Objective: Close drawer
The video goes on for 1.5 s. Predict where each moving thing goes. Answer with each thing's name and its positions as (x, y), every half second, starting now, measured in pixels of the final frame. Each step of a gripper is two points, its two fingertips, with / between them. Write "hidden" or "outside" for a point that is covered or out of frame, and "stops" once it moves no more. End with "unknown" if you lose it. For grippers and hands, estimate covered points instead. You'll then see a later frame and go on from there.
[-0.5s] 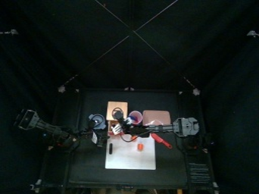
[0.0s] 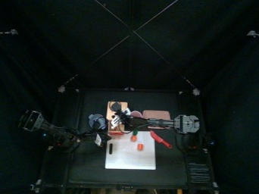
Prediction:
right gripper: (112, 117)/(117, 114) (115, 112)/(121, 107) stops

